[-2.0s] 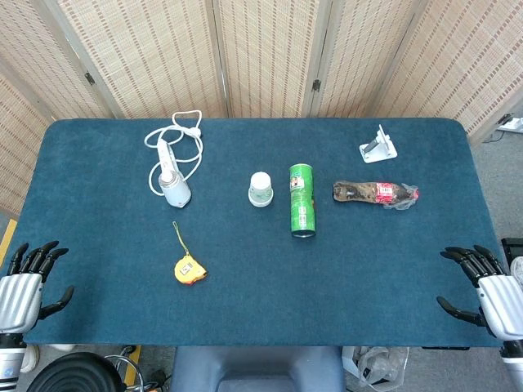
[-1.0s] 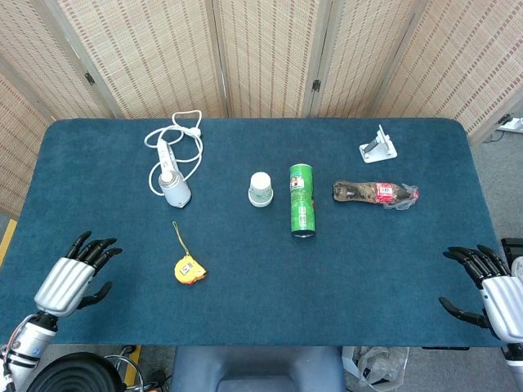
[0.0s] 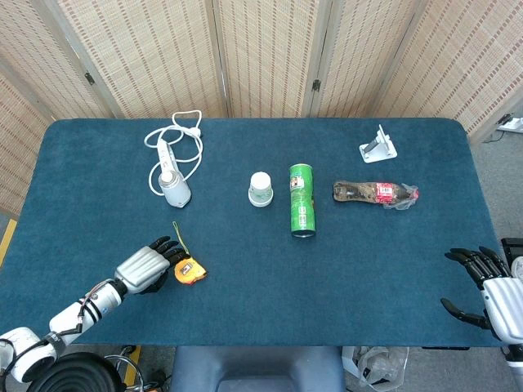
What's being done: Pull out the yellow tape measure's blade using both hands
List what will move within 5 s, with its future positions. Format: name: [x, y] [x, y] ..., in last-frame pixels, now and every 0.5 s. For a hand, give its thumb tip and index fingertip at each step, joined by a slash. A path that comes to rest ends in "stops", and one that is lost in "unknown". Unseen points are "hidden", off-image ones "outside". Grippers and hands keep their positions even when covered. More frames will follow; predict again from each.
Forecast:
yellow tape measure: [189, 270] [189, 270] [185, 274] [181, 279] [181, 279] [181, 279] [181, 279] [181, 279] [183, 275] [188, 258] [202, 248]
left robot hand: [168, 273]/[189, 256] [181, 273]/[203, 256] [172, 275]/[191, 261] [162, 286]/[183, 261] [160, 296]/[185, 259] [164, 298]/[185, 263] [168, 296]/[184, 263] [172, 294]/[188, 265] [175, 290]/[189, 260] [181, 273]/[194, 243] [195, 263]/[209, 233]
right robot hand: [441, 299]/[445, 255] [444, 300]/[448, 256] [442, 300]/[447, 256] [443, 300]/[447, 255] [442, 299]/[447, 255] [443, 299]/[447, 255] [444, 299]/[448, 255] [445, 300]/[449, 255] [445, 300]/[449, 255] [415, 292]/[413, 248] [353, 276]/[340, 234]

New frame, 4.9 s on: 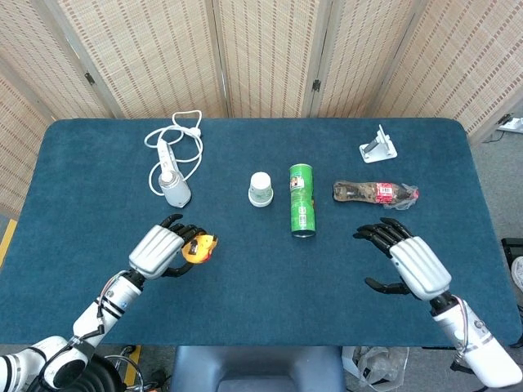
yellow tape measure: [199, 248] [213, 247] [224, 250] [227, 251] [229, 252] [226, 252] [225, 252] [223, 252] [222, 251] [220, 250] [218, 250]
left robot hand: [192, 264]/[206, 234] [206, 262]/[221, 230] [217, 265]/[232, 233] [219, 267]/[235, 235] [220, 269]/[237, 236] [219, 267]/[235, 235] [217, 267]/[233, 234] [215, 267]/[231, 234] [214, 266]/[230, 234] [212, 266]/[228, 234] [210, 265]/[225, 234]
right robot hand: [365, 279]/[353, 236] [303, 261]/[289, 226] [269, 260]/[254, 228] [259, 261]/[246, 233] [255, 263]/[244, 237] [254, 263]/[244, 240] [253, 261]/[244, 240] [253, 259]/[261, 247] [253, 254]/[263, 245] [253, 251]/[264, 243] [253, 247]/[265, 243]

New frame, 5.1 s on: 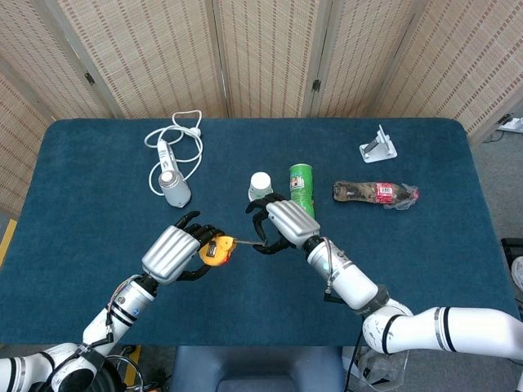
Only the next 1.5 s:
yellow tape measure: [217, 250] [213, 249] [196, 246] [177, 244]
left robot hand: [209, 265]/[225, 234] [205, 264]/[220, 233] [187, 261]/[201, 231] [170, 259]/[182, 229]
right robot hand: [253, 247]/[266, 243] [258, 244]/[269, 241] [280, 240]/[291, 237] [313, 236]/[326, 235]

